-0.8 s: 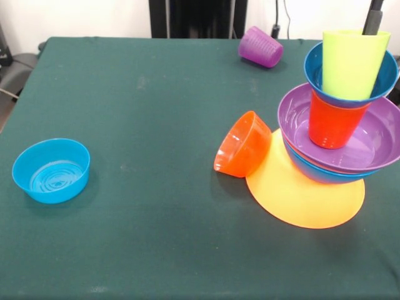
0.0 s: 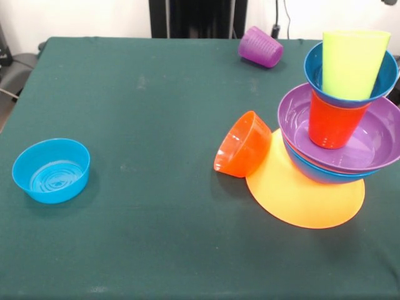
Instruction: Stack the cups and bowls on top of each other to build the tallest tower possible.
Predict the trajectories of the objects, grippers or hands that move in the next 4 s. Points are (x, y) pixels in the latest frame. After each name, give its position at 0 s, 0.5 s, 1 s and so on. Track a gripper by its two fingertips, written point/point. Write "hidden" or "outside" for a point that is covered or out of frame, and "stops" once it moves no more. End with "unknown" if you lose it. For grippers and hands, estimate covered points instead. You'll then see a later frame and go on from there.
gripper: outside outside outside outside (328, 2)/outside (300, 9)/(266, 5) (256, 35)/(231, 27) (233, 57)/(212, 48) (231, 69)/(210, 59)

